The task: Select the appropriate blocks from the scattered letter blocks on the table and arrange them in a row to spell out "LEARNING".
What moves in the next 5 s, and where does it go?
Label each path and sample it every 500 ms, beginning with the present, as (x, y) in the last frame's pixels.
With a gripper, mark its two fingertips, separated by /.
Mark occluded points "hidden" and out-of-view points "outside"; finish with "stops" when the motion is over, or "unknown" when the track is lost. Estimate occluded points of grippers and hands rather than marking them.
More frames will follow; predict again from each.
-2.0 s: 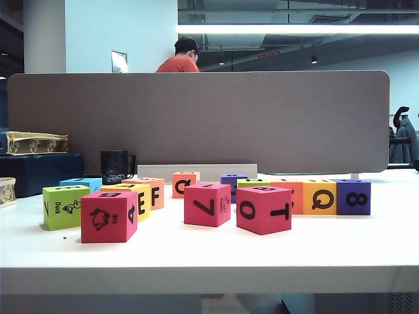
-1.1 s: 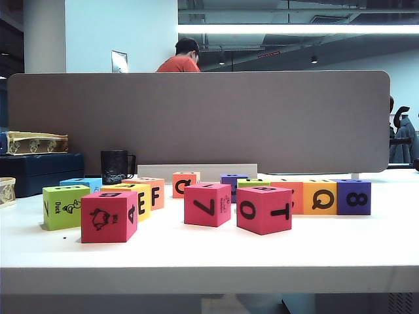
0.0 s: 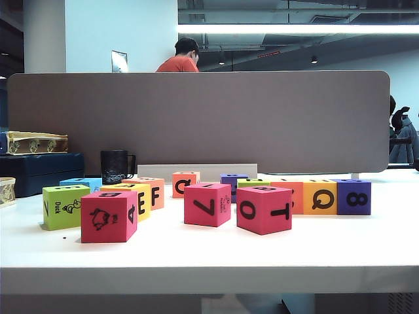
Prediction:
robot's right gripper: outside outside outside outside (417, 9)/(417, 9) (356, 26)/(356, 26) (322, 42)/(322, 42) (321, 46)/(321, 46) (320, 52)/(320, 52) (305, 48)/(305, 48) (306, 51)/(306, 51)

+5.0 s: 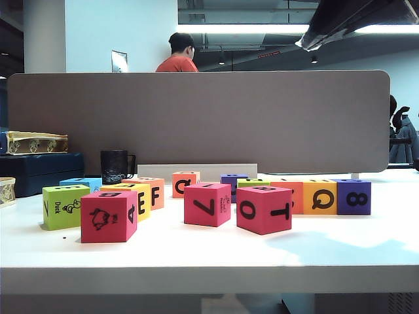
robot's left gripper: outside (12, 21)/(12, 21) (79, 30)/(79, 30) (124, 46)/(125, 46) (143, 64)/(143, 63) (195, 77)/(195, 77) (212, 100)/(212, 100) (219, 106)/(219, 106) (246, 133)/(246, 133) (222, 154)/(248, 148) (212, 171)/(248, 162)
robot's right gripper: (306, 51)/(306, 51) (307, 51)/(307, 51) (305, 45)/(305, 45) (296, 34)/(296, 34) (295, 31)/(295, 31) (312, 45)/(312, 45) (328, 56)/(328, 56) (335, 54)/(335, 54) (344, 62)/(344, 62) (346, 65)/(346, 65) (351, 69)/(351, 69)

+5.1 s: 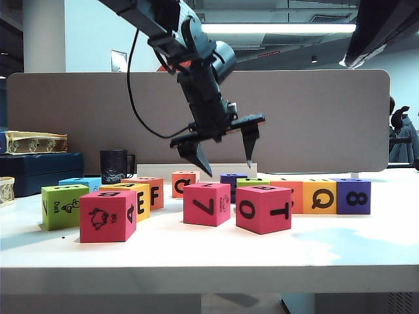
purple letter block: (234, 188) (231, 188) (224, 186) (220, 159) (207, 178) (211, 190) (207, 192) (202, 195) (198, 197) stops
robot's left gripper: (213, 175)/(248, 167) (214, 185)/(248, 180) (218, 184)/(240, 182) (209, 154)/(231, 152) (197, 172)/(221, 170) (200, 187)/(225, 185) (191, 193)/(226, 191) (182, 194)/(217, 192) (181, 187)/(216, 184) (177, 150)/(210, 148) (124, 143)/(154, 146)
robot's right gripper: (351, 69)/(351, 69) (351, 69)/(351, 69) (351, 69)/(351, 69) (351, 69)/(351, 69) (351, 69)/(351, 69) (351, 69)/(351, 69) (351, 69)/(351, 69) (351, 69)/(351, 69) (351, 69)/(351, 69) (350, 68)/(350, 68) (330, 62)/(330, 62)

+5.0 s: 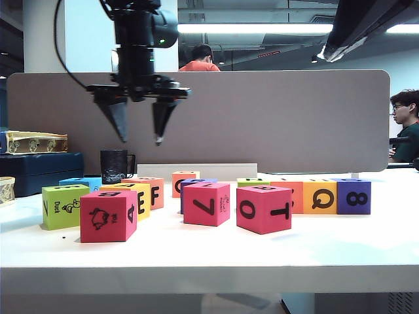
orange letter block: (143, 194) (143, 194) (143, 194) (144, 194) (152, 192) (162, 189) stops
robot's left gripper: (128, 142)/(159, 145) (128, 146)/(134, 147) (125, 167)/(127, 168) (127, 183)/(129, 184) (153, 189)/(154, 189) (151, 162)/(152, 162) (129, 128)/(132, 128) (114, 132)/(116, 132) (75, 139)/(77, 139) (87, 174)/(89, 174) (113, 164)/(121, 165)
robot's right gripper: (330, 62)/(330, 62) (323, 62)/(323, 62) (269, 72)/(269, 72) (250, 41)/(250, 41) (251, 41)/(251, 41) (251, 45)/(251, 45) stops

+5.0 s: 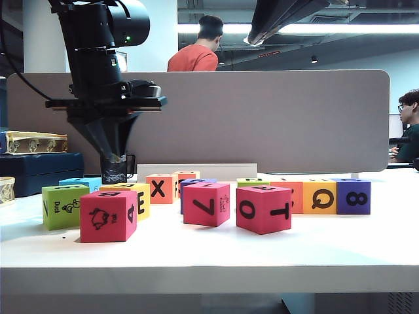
yellow letter block: (126, 203) (126, 203) (127, 203) (135, 200) (150, 189) (154, 192) (157, 197) stops
robot's left gripper: (115, 164)/(120, 164) (110, 163)/(148, 162) (109, 190)/(152, 190) (116, 203)/(145, 204) (138, 188)/(165, 186) (139, 196)/(166, 195) (136, 197)/(170, 195) (129, 175)/(166, 175) (77, 153)/(109, 159) (62, 157)/(89, 159) (66, 187)/(83, 191)
robot's right gripper: (252, 47)/(252, 47) (252, 47)/(252, 47) (252, 48)/(252, 48) (254, 50)/(254, 50) (254, 50)/(254, 50) (255, 51)/(255, 51) (255, 51)/(255, 51) (258, 54)/(258, 54) (257, 54)/(257, 54) (204, 60)/(204, 60) (194, 62)/(194, 62)

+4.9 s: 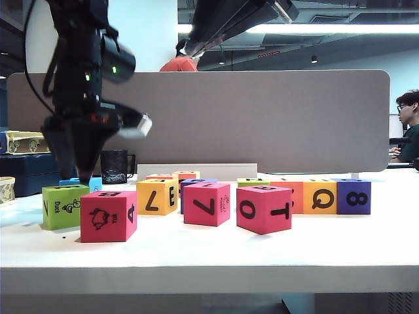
green letter block with duck picture: (66, 207) (65, 206) (73, 204) (105, 197) (117, 194) (123, 195) stops
robot's left gripper: (67, 178)/(84, 182) (58, 197)/(71, 201) (69, 197)/(82, 199) (102, 191)/(120, 191) (112, 188)/(129, 187) (106, 188)/(137, 186) (107, 183)/(137, 181) (88, 143)/(116, 148) (44, 147)/(73, 152) (43, 165)/(48, 166) (56, 184)/(57, 184)
robot's right gripper: (192, 59)/(192, 59) (197, 64)/(197, 64) (195, 62)/(195, 62) (195, 62)/(195, 62) (195, 62)/(195, 62) (195, 62)/(195, 62) (195, 62)/(195, 62) (196, 63)/(196, 63) (199, 66)/(199, 66) (206, 60)/(206, 60) (240, 62)/(240, 62)

